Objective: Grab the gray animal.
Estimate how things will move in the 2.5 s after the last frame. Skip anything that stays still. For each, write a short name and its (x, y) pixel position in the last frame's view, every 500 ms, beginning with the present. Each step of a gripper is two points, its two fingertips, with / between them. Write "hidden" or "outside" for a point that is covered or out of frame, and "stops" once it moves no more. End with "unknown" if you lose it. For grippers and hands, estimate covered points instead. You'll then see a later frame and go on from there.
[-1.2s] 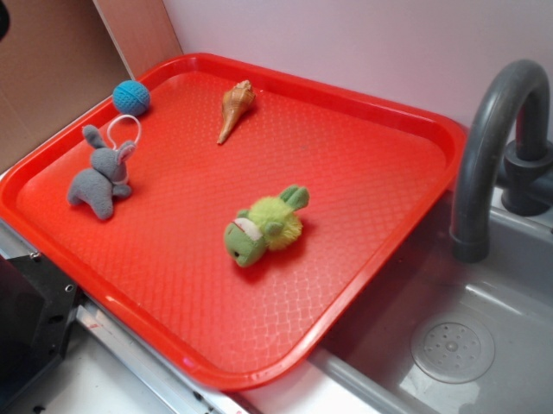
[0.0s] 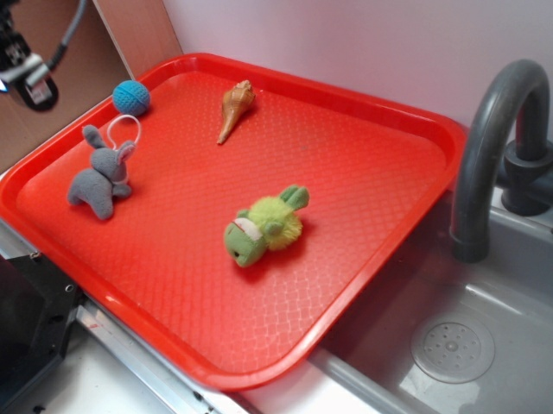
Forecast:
gray plush rabbit: (100, 175) (100, 175) (100, 175) (86, 146) (72, 117) (60, 93)
robot's right gripper: (7, 80)/(44, 96) (39, 134)/(79, 159) (77, 159)/(119, 185) (93, 168)/(130, 191) (86, 166)/(113, 181) (59, 95)/(88, 105)

